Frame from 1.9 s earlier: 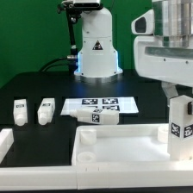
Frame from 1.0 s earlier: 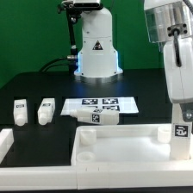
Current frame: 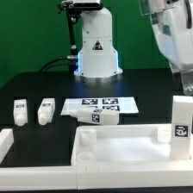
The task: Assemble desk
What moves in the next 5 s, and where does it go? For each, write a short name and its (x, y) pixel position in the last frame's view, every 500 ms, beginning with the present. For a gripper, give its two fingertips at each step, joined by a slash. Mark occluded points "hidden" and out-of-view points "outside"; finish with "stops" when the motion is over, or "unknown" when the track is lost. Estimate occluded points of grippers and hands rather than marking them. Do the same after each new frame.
gripper: (181, 83)/(190, 91) (151, 74)/(169, 76) (136, 84)/(166, 84) (125, 91)/(161, 87) (117, 95)/(152, 90) (115, 98)/(143, 92) (111, 107)/(128, 101) (111, 113)/(127, 105) (121, 112)/(136, 104) (106, 110)/(121, 100) (103, 110)/(119, 100)

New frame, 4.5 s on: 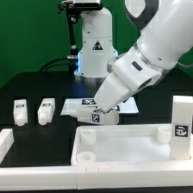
white desk leg: (96, 117) (96, 117) (96, 117) (96, 117) (101, 108) (100, 99) (96, 90) (90, 87) (80, 87) (70, 88) (88, 72)
gripper: (106, 110)/(121, 100) (103, 110)/(119, 100) (103, 120)/(118, 110) (101, 121)/(114, 113) (104, 119)/(111, 115) (99, 96)/(110, 93) (93, 89)/(105, 87) (84, 82)/(98, 79) (75, 71)/(92, 67) (59, 73)/(76, 71) (86, 57)/(106, 56)

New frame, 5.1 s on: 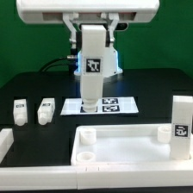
white desk leg: (182, 129) (182, 129) (182, 129) (182, 129) (182, 129) (182, 129) (180, 129) (178, 127) stops
white desk leg: (93, 68) (86, 79) (77, 90) (81, 101) (88, 112) (86, 120) (83, 125) (82, 129) (82, 127) stops
gripper: (82, 45)/(102, 45) (74, 60)/(94, 58) (66, 73)/(85, 71) (62, 93)/(80, 94) (78, 95)/(96, 94) (77, 104)/(95, 103) (73, 106)/(90, 106) (74, 112)/(91, 112) (70, 115)/(102, 114) (66, 110)/(106, 103) (66, 113)/(105, 104)

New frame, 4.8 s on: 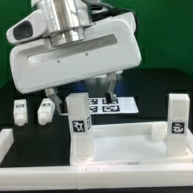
white desk leg: (178, 126) (178, 126) (179, 126) (179, 126) (180, 126) (180, 126) (180, 126) (180, 126) (181, 127) (181, 128) (182, 128)
white desk leg: (81, 127) (82, 127) (83, 128) (85, 128) (86, 128) (86, 128) (85, 128) (83, 128) (83, 129) (84, 129) (84, 129)
gripper: (67, 112)/(106, 103) (69, 113)/(102, 105) (73, 111)/(89, 109) (76, 110)/(81, 112) (71, 109)/(94, 109) (67, 110)/(103, 105) (64, 113)/(103, 106) (72, 111)/(89, 110) (75, 108)/(84, 110) (86, 107)/(86, 110) (82, 106)/(101, 109)

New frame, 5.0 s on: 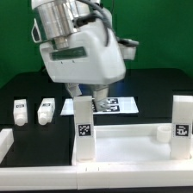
gripper: (82, 106)/(101, 109) (65, 110)/(100, 108) (73, 113)/(99, 111) (73, 112)/(86, 114) (75, 111)/(81, 114) (88, 110)/(84, 115) (87, 108)/(101, 115) (70, 113)/(106, 113) (77, 116)/(94, 117) (78, 115)/(86, 120) (84, 114)/(85, 120)

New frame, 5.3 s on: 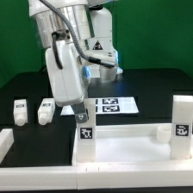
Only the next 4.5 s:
gripper: (84, 114)/(83, 120) (86, 108)/(100, 117) (79, 108)/(100, 116) (79, 107)/(105, 114) (68, 115)/(108, 114) (67, 116)/(95, 114) (75, 114)/(90, 116) (75, 113)/(85, 117) (83, 111)/(79, 117) (85, 111)/(79, 117)

